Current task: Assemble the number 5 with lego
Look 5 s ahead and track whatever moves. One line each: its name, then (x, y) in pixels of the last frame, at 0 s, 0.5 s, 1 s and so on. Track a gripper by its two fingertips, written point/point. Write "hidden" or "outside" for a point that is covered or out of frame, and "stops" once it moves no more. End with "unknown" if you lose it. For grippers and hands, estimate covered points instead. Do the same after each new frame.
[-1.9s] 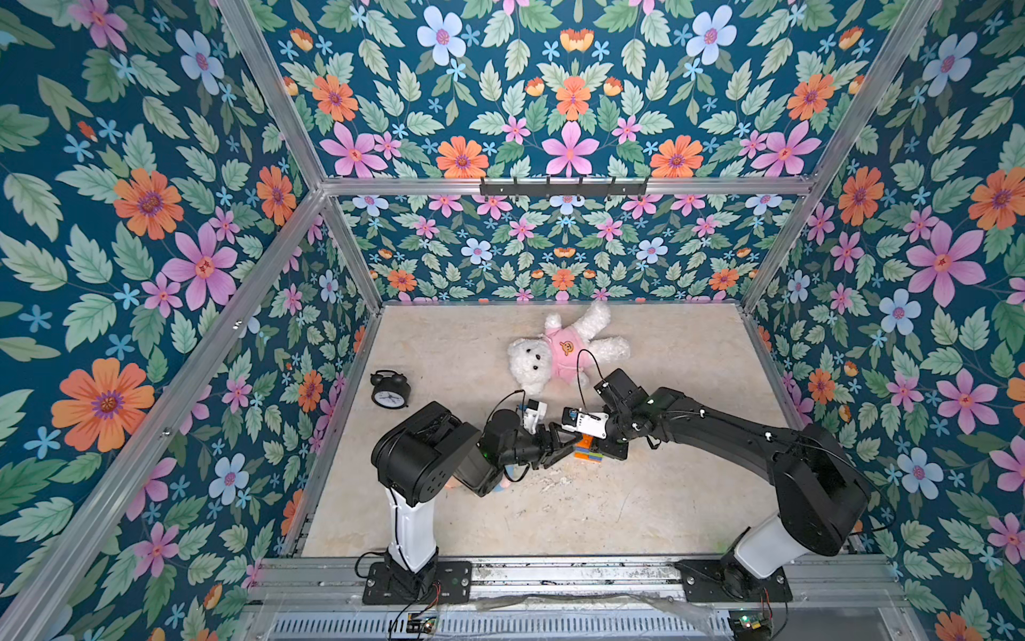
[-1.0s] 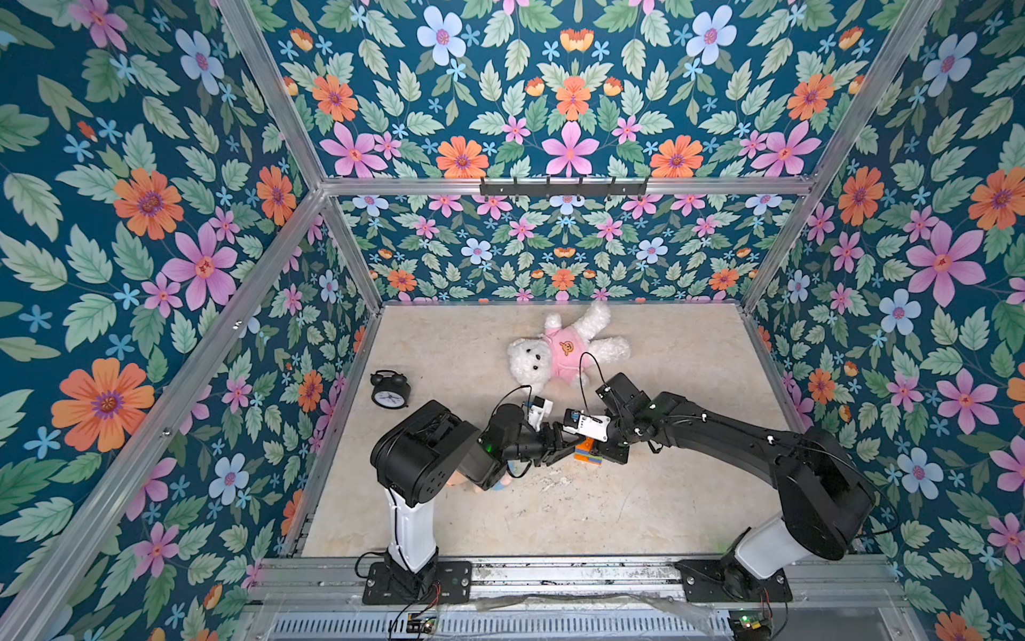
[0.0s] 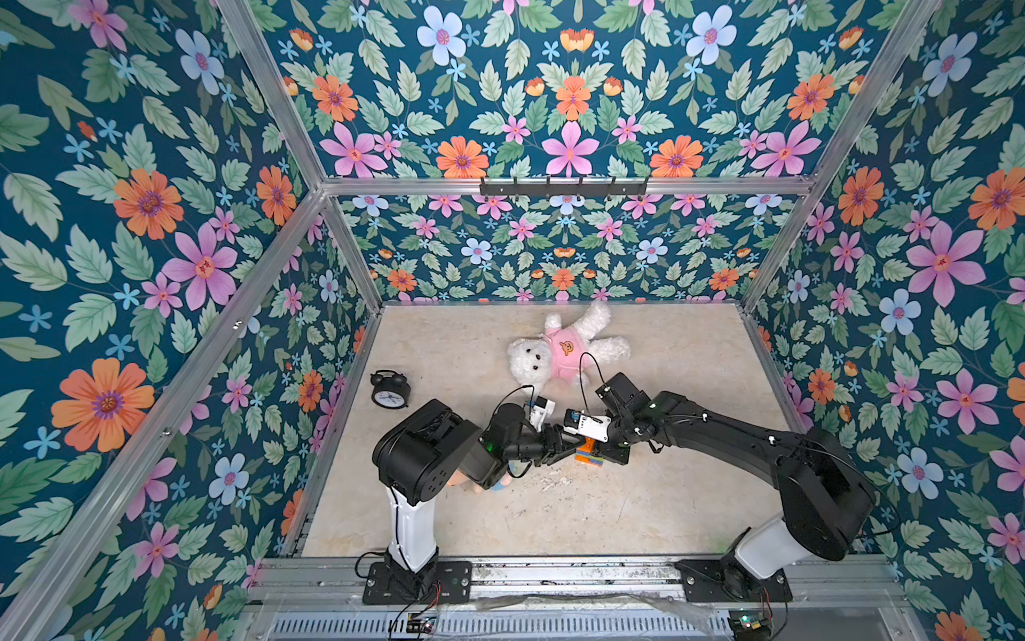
right gripper: (589, 454)/(594, 441) (596, 454)/(595, 440) (603, 454)/(593, 437) (607, 454)/(593, 436) (606, 454)/(591, 437) (605, 456)/(590, 438) (605, 457)/(592, 440) (605, 457)/(593, 440) (611, 457)/(597, 438) (614, 466)/(601, 449) (600, 466)/(592, 453)

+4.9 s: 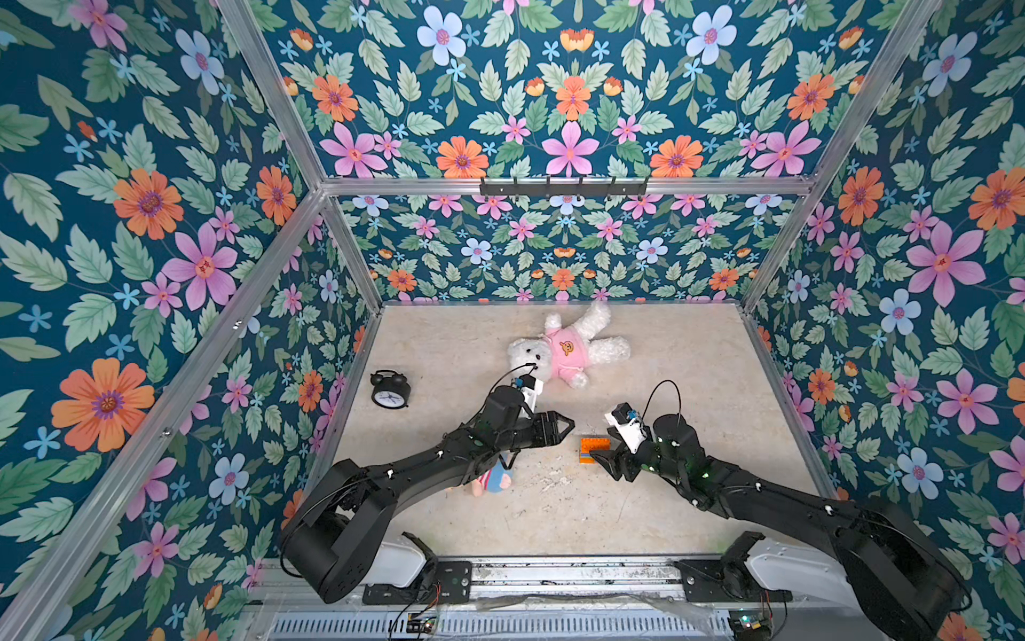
multicolored lego assembly: (594, 450) (593, 450) (589, 452) (585, 454) (583, 454) (568, 454) (562, 453) (571, 445) stops
left gripper: (575, 421)/(569, 431) (573, 426)/(566, 435) (572, 428)/(565, 436) (572, 428)/(565, 436) (571, 427)/(565, 435) (566, 421)/(560, 432) (562, 420)/(556, 432) (561, 418)/(554, 431) (532, 396)/(528, 413) (454, 389)/(394, 412) (446, 402)/(391, 411)
right gripper: (604, 466)/(589, 454) (591, 464)/(601, 451) (584, 466)/(602, 450) (584, 468)/(601, 450) (582, 467)/(598, 450) (568, 468)/(586, 450) (564, 466)/(581, 449) (575, 458)/(590, 442) (612, 437)/(604, 416) (680, 407)/(691, 380) (693, 414)/(706, 388)

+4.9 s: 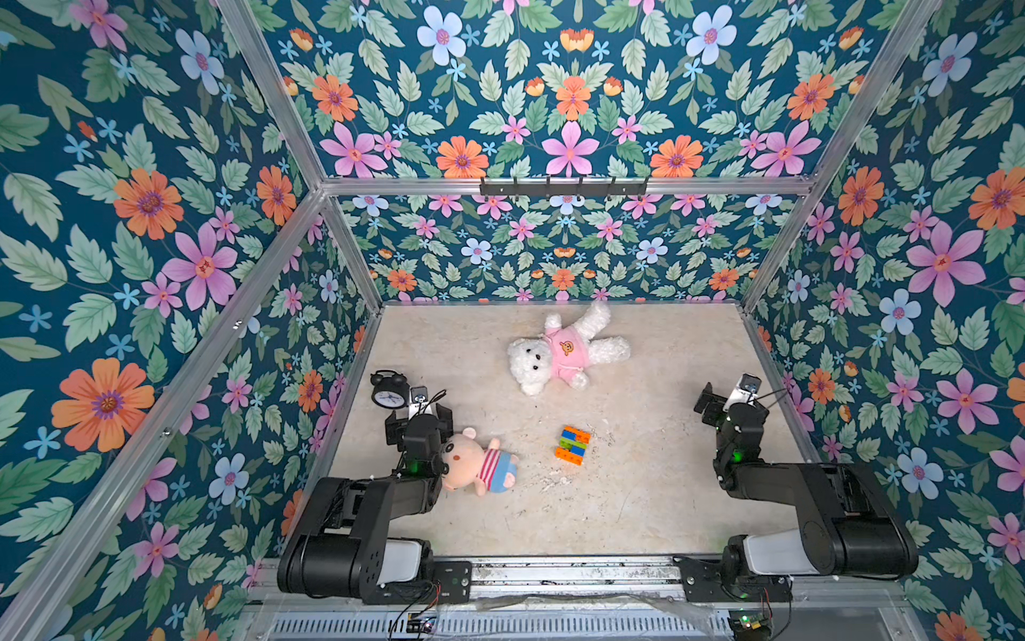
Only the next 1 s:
left gripper: (447, 407)/(391, 415) (445, 391)/(391, 402) (444, 386)/(392, 399)

